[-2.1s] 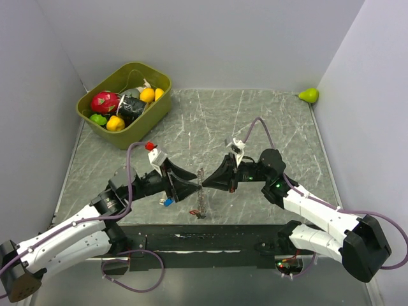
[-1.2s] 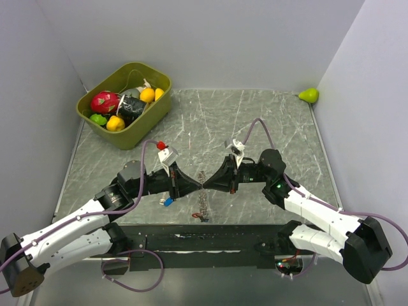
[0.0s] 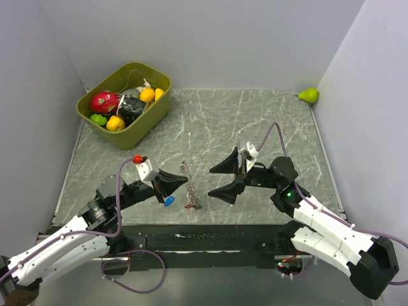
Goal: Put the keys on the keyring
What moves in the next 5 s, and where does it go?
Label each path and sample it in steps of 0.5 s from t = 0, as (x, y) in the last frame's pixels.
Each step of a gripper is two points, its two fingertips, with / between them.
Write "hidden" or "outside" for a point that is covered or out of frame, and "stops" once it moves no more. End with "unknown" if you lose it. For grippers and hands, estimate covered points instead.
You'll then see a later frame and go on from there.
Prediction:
large metal keyring with attached keys: (189, 185) (189, 185) (189, 185) (189, 185) (176, 173) (156, 159) (137, 151) (140, 153) (137, 149) (138, 151) (139, 153)
robot's left gripper: (187, 178)/(187, 178) (187, 185)/(187, 185) (185, 178)/(185, 178) (187, 176)/(187, 176) (169, 159)/(169, 159) (153, 148)/(153, 148) (131, 138)/(131, 138) stops
robot's right gripper: (208, 192)/(210, 171) (206, 192)/(208, 172) (205, 191)/(207, 172) (204, 187)/(208, 170) (202, 189)/(208, 172) (182, 197)/(190, 181) (165, 201)/(175, 190) (158, 200)/(165, 194) (161, 202)/(166, 198) (162, 203)/(165, 201) (161, 205)/(164, 202)

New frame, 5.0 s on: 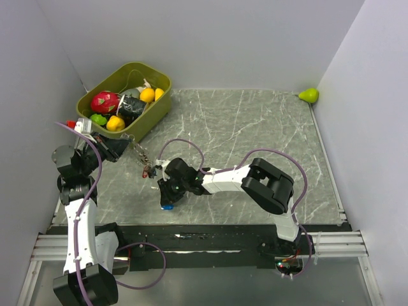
large metal keyring with attached keys: (140, 154) (136, 150) (136, 152) (135, 152) (133, 152) (134, 152) (136, 152) (144, 156) (162, 168) (175, 181) (183, 191)
key with yellow tag: (163, 188) (163, 188) (163, 188) (163, 188) (163, 189) (169, 192) (183, 188) (198, 181) (206, 177) (205, 182) (202, 190)
robot's left gripper: (130, 139)/(130, 139) (130, 139)/(130, 139) (128, 141)/(128, 141) (126, 140)/(126, 140) (126, 140)/(126, 140) (126, 140)/(126, 140) (127, 140)/(127, 140) (137, 143)/(137, 143) (158, 155)/(158, 155) (172, 171)/(172, 171) (179, 181)/(179, 181)
robot's right gripper: (161, 205)/(164, 202) (165, 201)/(168, 198) (157, 185)/(165, 181) (159, 188)/(169, 183) (161, 187)/(165, 185) (163, 187)/(163, 187) (181, 182)/(181, 182) (198, 172)/(198, 172) (205, 167)/(205, 167) (204, 172)/(204, 172) (198, 181)/(198, 181)

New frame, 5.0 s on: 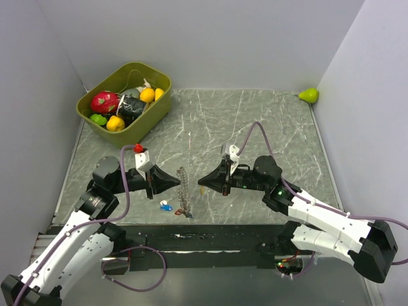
large metal keyring with attached keys: (184, 192) (184, 194) (184, 194) (184, 196) (183, 194) (184, 195) (181, 195) (180, 194) (182, 195) (187, 192) (192, 194)
key with yellow tag: (202, 191) (197, 193) (190, 194) (187, 194) (188, 193) (187, 192) (186, 192) (184, 191) (186, 193) (191, 192) (196, 192)
robot's left gripper: (179, 181)/(179, 181) (181, 186)/(181, 186) (182, 187)/(182, 187) (181, 187)/(181, 187) (181, 188)/(181, 188) (181, 188)/(181, 188) (180, 187)/(180, 187) (178, 187)/(178, 187) (179, 187)/(179, 187) (184, 183)/(184, 183) (192, 184)/(192, 184)
robot's right gripper: (198, 181)/(198, 181) (193, 184)/(193, 184) (185, 185)/(185, 185) (183, 185)/(183, 185) (183, 183)/(183, 183) (183, 181)/(183, 181) (183, 181)/(183, 181) (182, 181)/(182, 180) (187, 186)/(194, 168) (196, 186)/(203, 164) (200, 193)/(204, 169)

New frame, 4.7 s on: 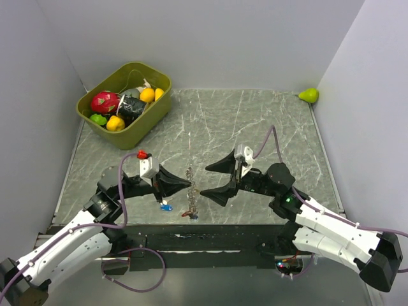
large metal keyring with attached keys: (191, 193) (193, 195) (195, 196) (195, 196) (196, 195) (197, 196) (200, 200) (200, 198) (197, 197) (198, 193) (199, 188)
key with yellow tag: (196, 191) (197, 194) (198, 195) (199, 194) (200, 194) (202, 195) (205, 199) (203, 198) (204, 195) (203, 190) (202, 185)
robot's left gripper: (190, 183)/(190, 183) (193, 186)/(193, 186) (194, 188)/(194, 188) (194, 188)/(194, 188) (193, 180)/(194, 186) (193, 175)/(195, 187) (195, 184)/(196, 193) (197, 187)/(198, 193) (198, 188)/(198, 188) (196, 180)/(196, 180) (197, 179)/(197, 179)
robot's right gripper: (200, 191)/(205, 168) (197, 195)/(199, 172) (197, 189)/(197, 184) (196, 187)/(196, 187) (197, 187)/(197, 187) (198, 188)/(198, 188) (201, 192)/(201, 192) (200, 191)/(200, 191) (200, 189)/(200, 188) (201, 187)/(203, 172) (201, 185)/(203, 172)

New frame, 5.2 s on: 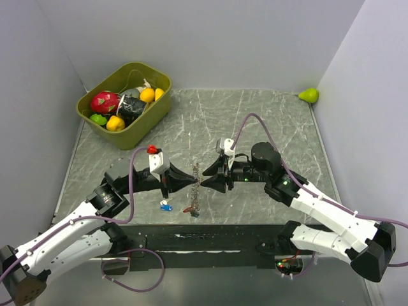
large metal keyring with attached keys: (195, 189) (196, 190) (196, 189) (194, 195) (192, 200) (191, 203) (191, 201) (190, 200) (190, 199) (188, 200) (185, 193)
key with yellow tag: (200, 182) (198, 179) (198, 187) (197, 194) (195, 200) stops
robot's left gripper: (196, 179)/(196, 179) (196, 181)/(196, 181) (194, 182)/(194, 182) (193, 188)/(193, 188) (191, 193)/(191, 193) (189, 197)/(189, 197) (189, 195)/(189, 195) stops
robot's right gripper: (200, 183)/(202, 174) (201, 180)/(201, 180) (202, 187)/(202, 187) (205, 190)/(210, 170) (201, 182)/(211, 165) (198, 172)/(210, 162) (194, 171)/(205, 166) (190, 179)/(199, 176) (186, 182)/(192, 181) (182, 183)/(186, 182) (184, 181)/(184, 181)

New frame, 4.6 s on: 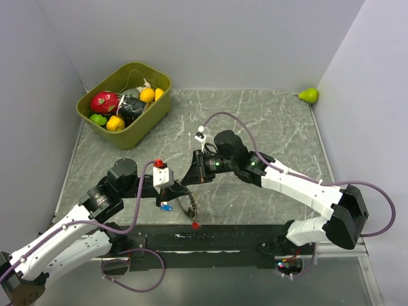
large metal keyring with attached keys: (187, 200) (185, 191) (187, 189) (196, 190) (204, 185) (206, 181) (206, 181) (207, 181) (207, 180) stops
key with yellow tag: (193, 205) (193, 200) (194, 200) (202, 201) (209, 200) (209, 199) (208, 198) (211, 197) (211, 196) stops
robot's left gripper: (189, 192)/(189, 192) (188, 192)/(188, 192) (187, 188)/(188, 191) (185, 168)/(192, 182) (190, 159)/(195, 169) (196, 166)/(196, 171) (199, 167)/(199, 170) (199, 166)/(200, 170) (203, 171)/(204, 174) (205, 171)/(206, 173) (207, 172)/(208, 173)
robot's right gripper: (182, 183)/(183, 183) (186, 180)/(186, 180) (191, 179)/(191, 179) (194, 177)/(194, 177) (207, 174)/(207, 174) (212, 170)/(212, 170) stops

